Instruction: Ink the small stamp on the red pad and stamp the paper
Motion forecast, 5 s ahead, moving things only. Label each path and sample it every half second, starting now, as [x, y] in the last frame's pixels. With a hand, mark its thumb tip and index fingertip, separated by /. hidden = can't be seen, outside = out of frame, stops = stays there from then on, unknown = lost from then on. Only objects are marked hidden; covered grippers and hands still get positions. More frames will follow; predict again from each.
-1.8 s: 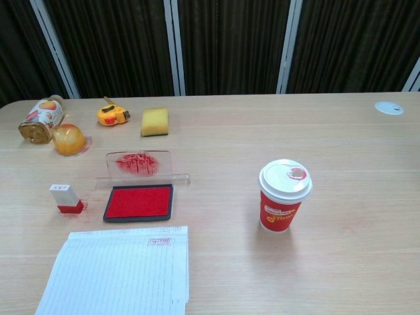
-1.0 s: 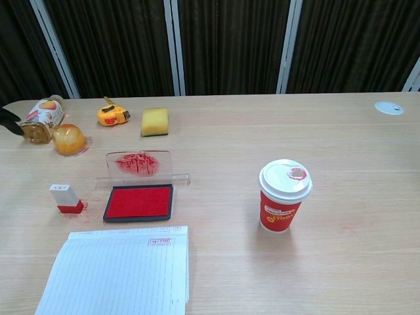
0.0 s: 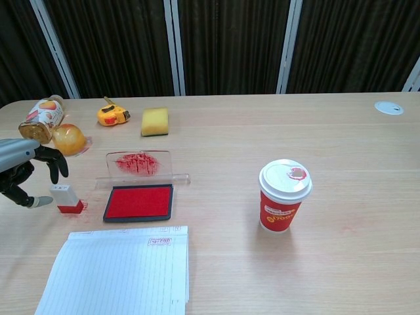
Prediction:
small white stamp with red base: [67, 199] [67, 199] [67, 199] [67, 198] [87, 177] [122, 175] [128, 188] [130, 192] [131, 194] [129, 195] [126, 199]
silver and black robot hand: [52, 199]/[66, 176] [62, 197]/[72, 179] [66, 196]/[72, 184] [68, 195]/[71, 186] [86, 172]/[87, 163] [125, 171]/[126, 163] [131, 183]/[132, 176] [134, 189]/[135, 181] [135, 192]/[137, 182] [133, 194]/[135, 184] [129, 198]/[132, 187]

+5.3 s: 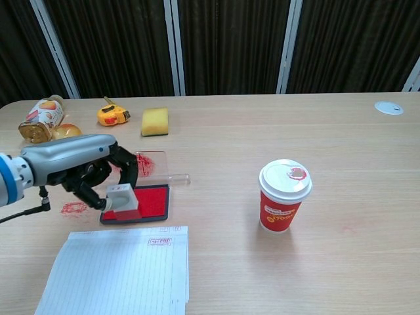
small white stamp with red base: [124, 202] [113, 222] [118, 231] [126, 233] [125, 236] [125, 236] [124, 235] [112, 215] [85, 166] [52, 179] [48, 194]
silver and black robot hand: [126, 200]/[130, 188] [116, 221]/[119, 210] [121, 231]/[124, 219] [129, 233]/[132, 222] [128, 236]/[132, 224] [129, 237]/[132, 224] [128, 237]/[131, 224] [116, 217]/[119, 203] [89, 166]/[91, 154] [55, 178]/[58, 166] [50, 193]/[54, 182]

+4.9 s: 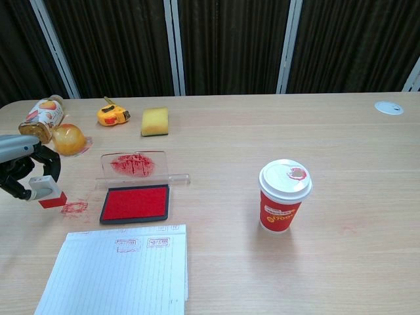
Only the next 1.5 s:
small white stamp with red base: [48, 192] [51, 203] stops
silver and black robot hand: [51, 191]/[53, 180] [50, 203]/[55, 193] [39, 209]/[60, 176] outside

